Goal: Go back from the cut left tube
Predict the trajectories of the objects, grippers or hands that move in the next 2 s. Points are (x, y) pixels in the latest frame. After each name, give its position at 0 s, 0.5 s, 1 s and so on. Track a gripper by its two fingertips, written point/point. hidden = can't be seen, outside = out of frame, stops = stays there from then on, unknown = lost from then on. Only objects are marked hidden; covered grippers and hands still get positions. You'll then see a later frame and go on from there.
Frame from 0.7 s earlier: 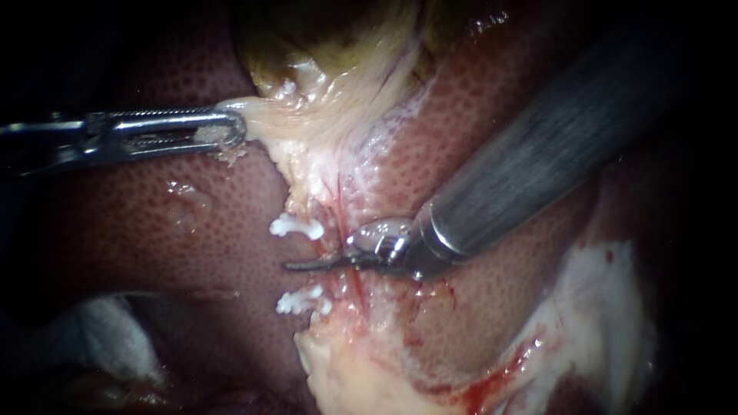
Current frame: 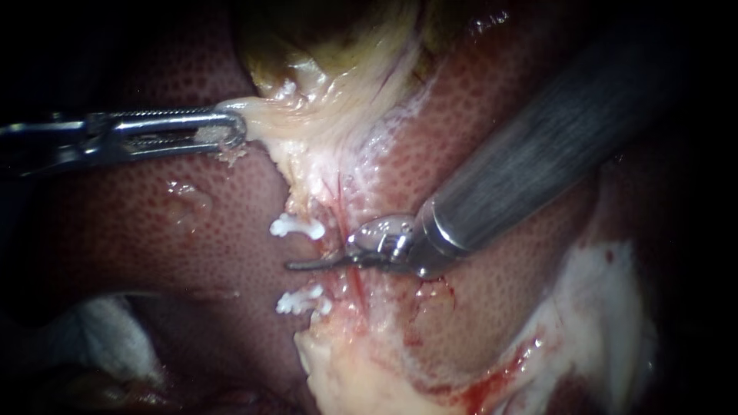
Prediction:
white surgical clip: (296, 226) (296, 226) (296, 226) (300, 227) (318, 229)
left gripper: (242, 120)/(244, 135) (242, 120)/(244, 135) (242, 120)/(244, 135) (251, 125)/(253, 140) (295, 148)/(297, 163)
right gripper: (287, 265)/(286, 266) (296, 242)/(293, 291) (341, 252)/(344, 303) (426, 223)/(431, 276) (439, 214)/(444, 267)

